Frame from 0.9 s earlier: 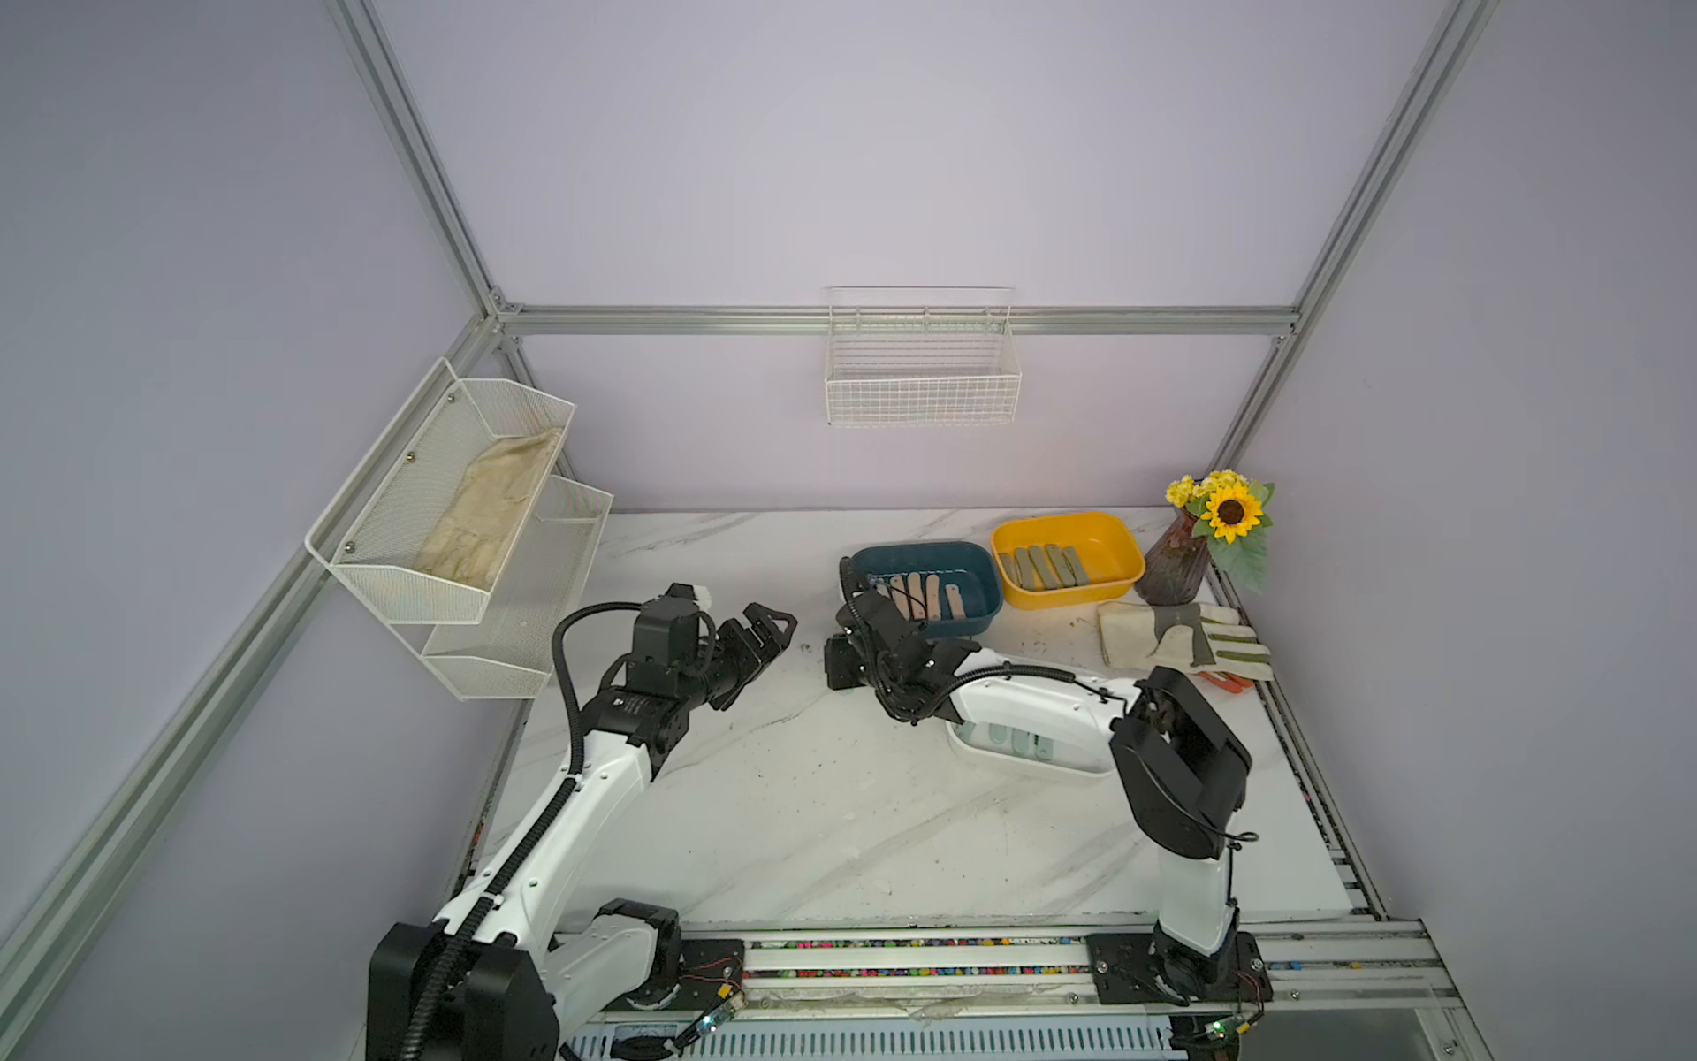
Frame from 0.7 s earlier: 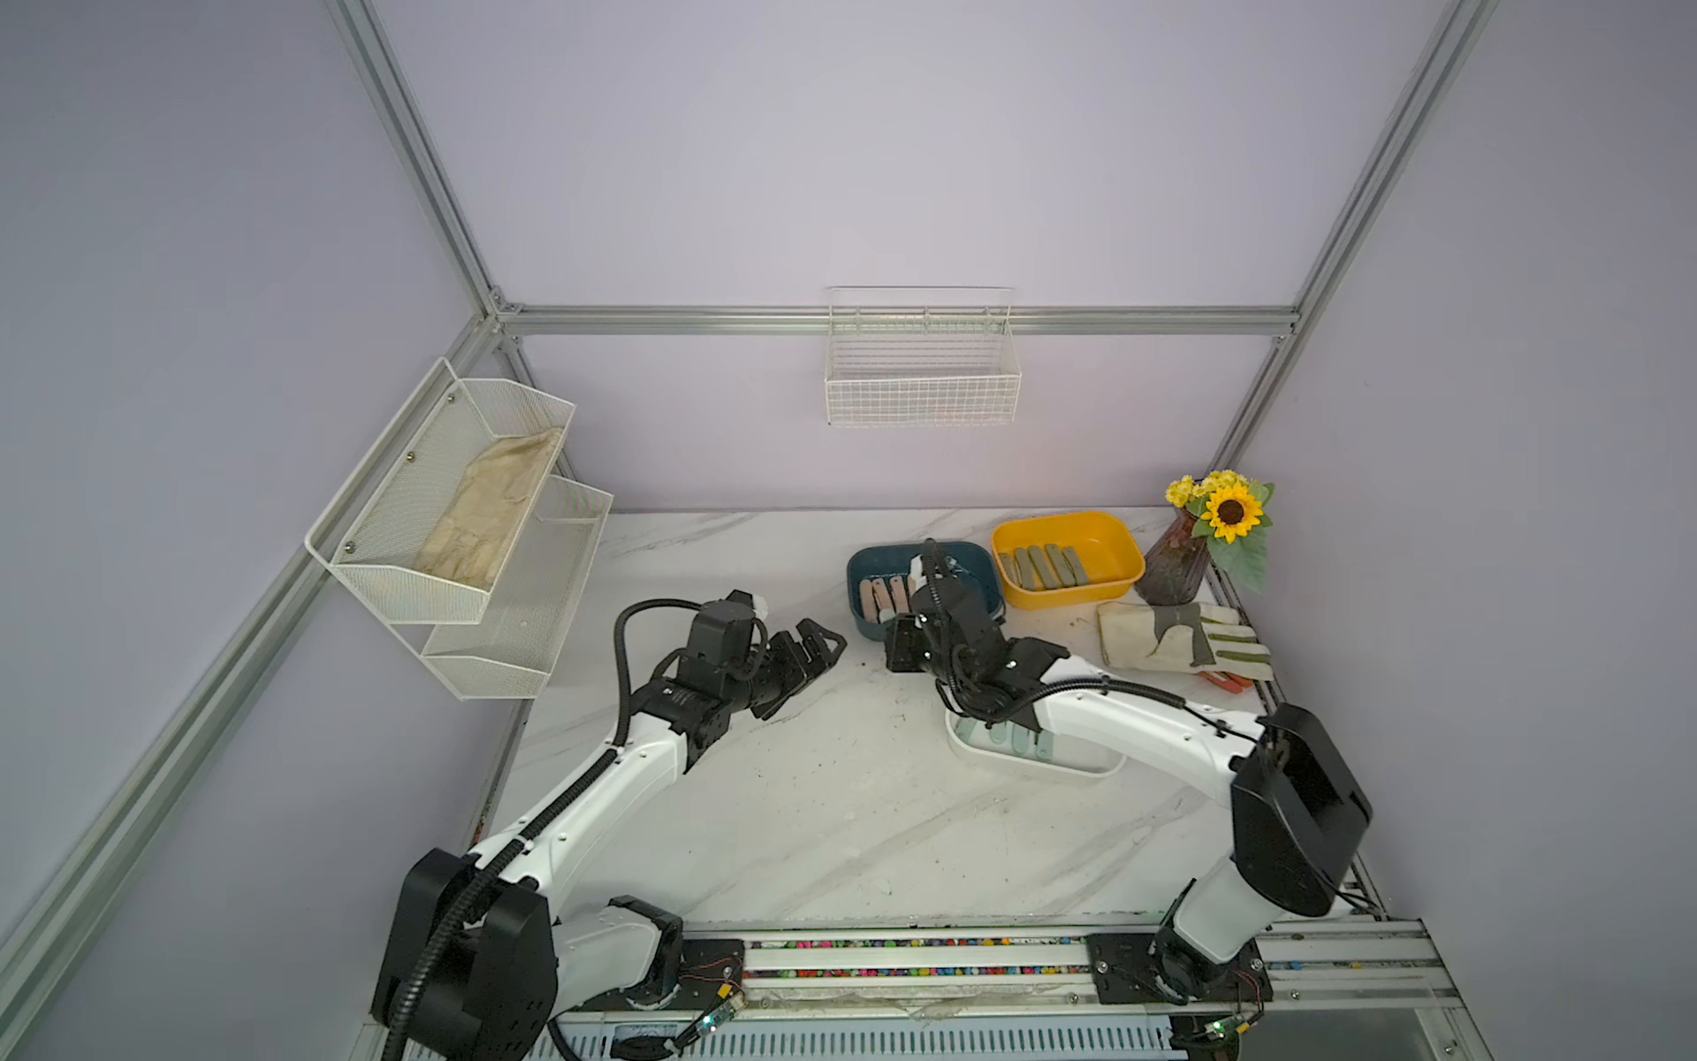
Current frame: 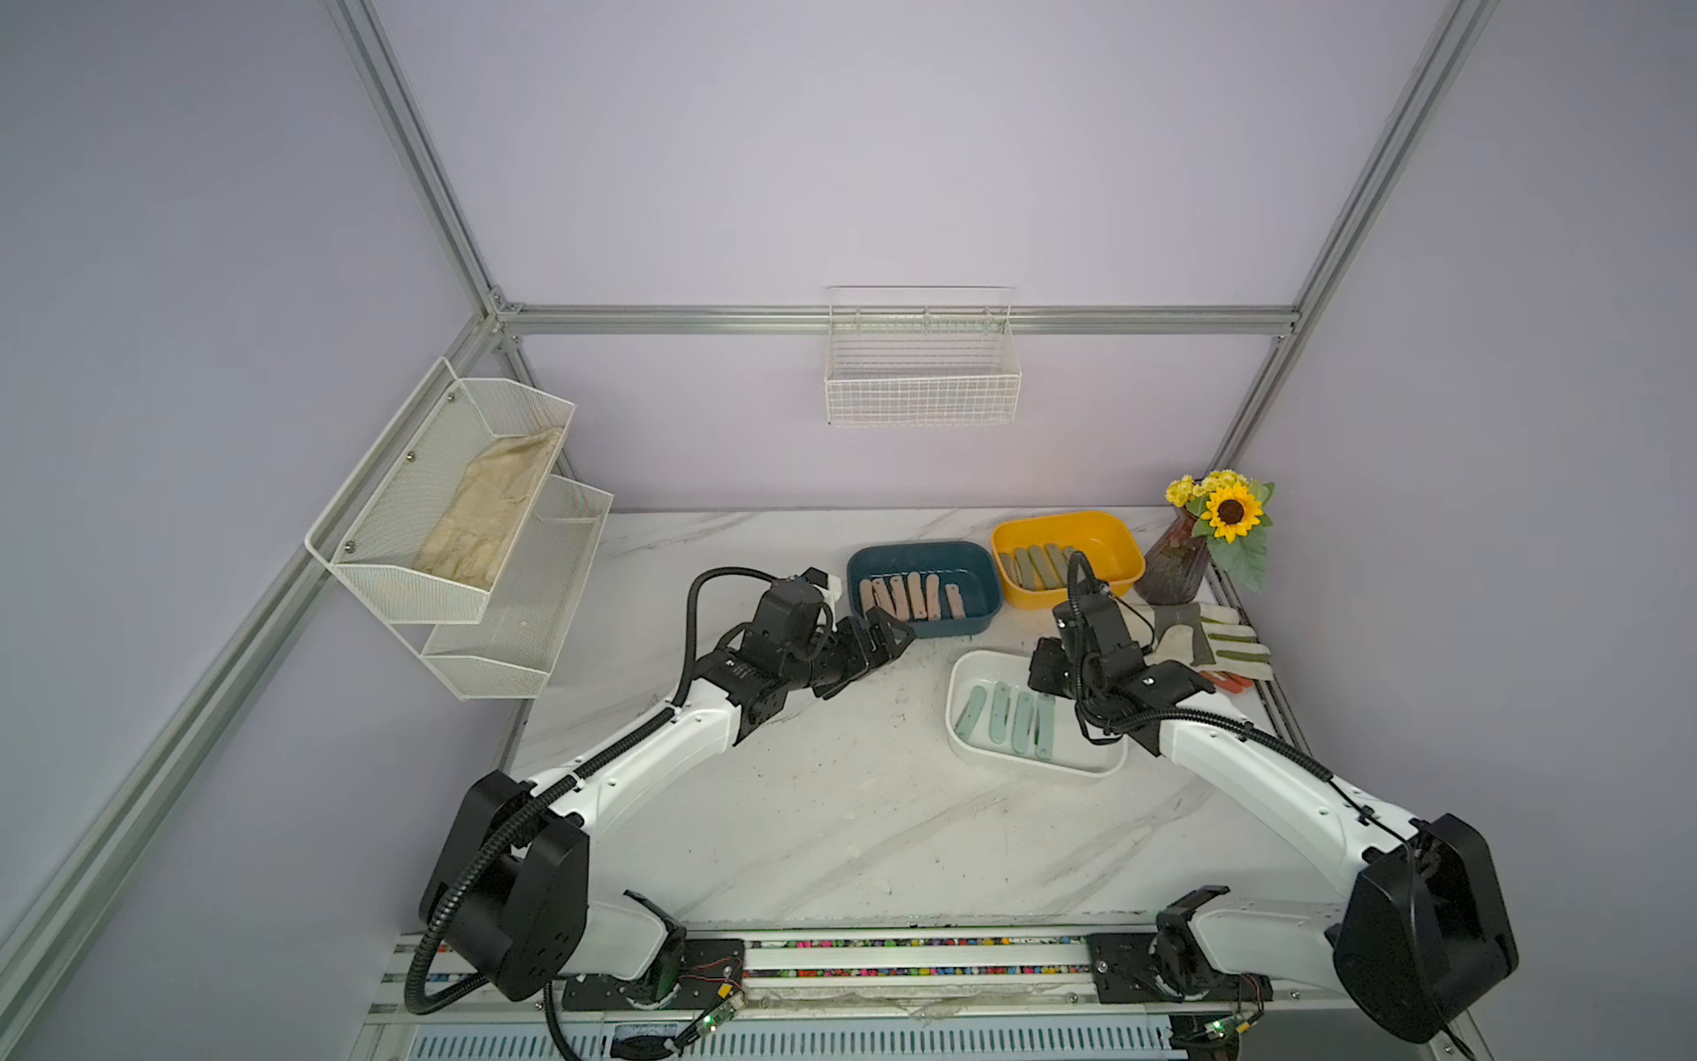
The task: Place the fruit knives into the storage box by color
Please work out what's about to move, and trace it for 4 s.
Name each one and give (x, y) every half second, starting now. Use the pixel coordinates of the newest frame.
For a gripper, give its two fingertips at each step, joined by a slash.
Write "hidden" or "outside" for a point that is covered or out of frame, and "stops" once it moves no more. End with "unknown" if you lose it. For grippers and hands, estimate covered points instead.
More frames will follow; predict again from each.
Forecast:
robot's left gripper: (867, 663)/(914, 634) (881, 668)/(928, 639) (893, 661)/(938, 633) (885, 661)/(932, 633) (739, 597)/(809, 580) (614, 623)/(693, 602) (625, 657)/(694, 644) (635, 654)/(702, 646) unknown
robot's right gripper: (1042, 656)/(1053, 659) (1067, 686)/(1078, 688) (1065, 714)/(1084, 717) (1054, 645)/(1120, 661) (1064, 541)/(1129, 564) (1105, 565)/(1170, 586) (1079, 616)/(1139, 624) (1080, 609)/(1139, 613) unknown

